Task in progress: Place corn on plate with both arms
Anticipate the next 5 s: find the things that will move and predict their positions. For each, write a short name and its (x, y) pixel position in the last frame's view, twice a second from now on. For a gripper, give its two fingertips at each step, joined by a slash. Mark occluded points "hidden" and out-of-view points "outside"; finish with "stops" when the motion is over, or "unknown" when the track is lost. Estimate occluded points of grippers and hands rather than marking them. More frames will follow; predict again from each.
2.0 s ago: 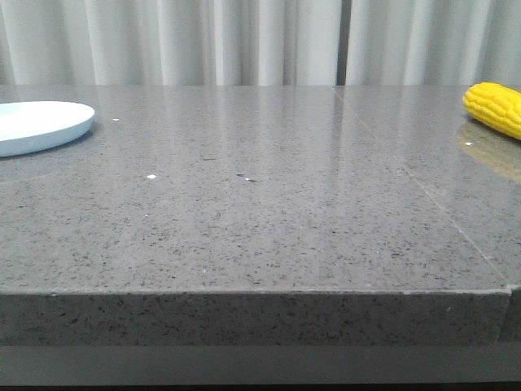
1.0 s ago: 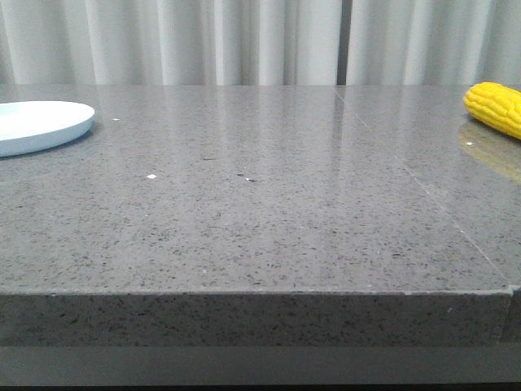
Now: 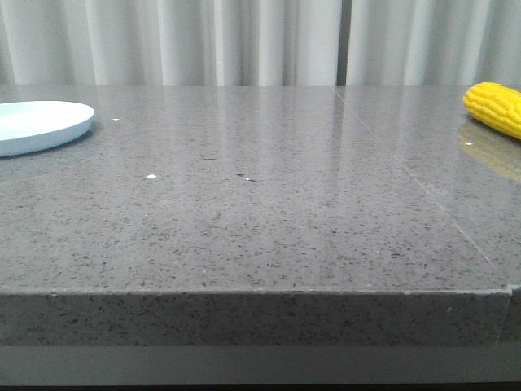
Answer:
light blue plate: (20, 129) (20, 129) (20, 129) (20, 129) (20, 129) (20, 129) (29, 124) (77, 105) (189, 100) (258, 150) (260, 154)
left gripper: outside outside outside outside outside outside outside outside (127, 83)/(117, 90) (192, 114)/(176, 119) (182, 55)/(151, 57)

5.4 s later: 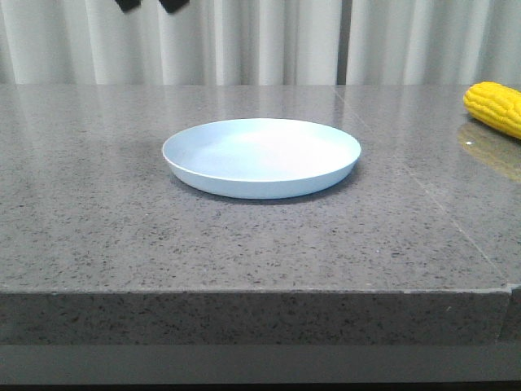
yellow corn cob: (501, 111) (501, 111) (501, 111) (501, 111) (501, 111) (501, 111) (501, 111) (501, 111) (500, 111) (478, 46) (372, 15)
right gripper: outside outside outside outside outside outside (500, 76)/(519, 76) (475, 106)/(519, 105) (478, 116)/(519, 111) (449, 53)/(493, 46) outside

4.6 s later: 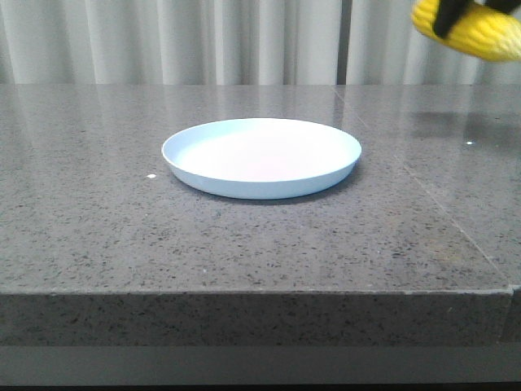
yellow corn cob: (471, 29) (350, 25) (283, 81) (277, 124) stops
right gripper: (440, 35)/(485, 29) outside (248, 78)/(296, 76) (243, 114)/(291, 116) outside outside outside outside outside outside outside

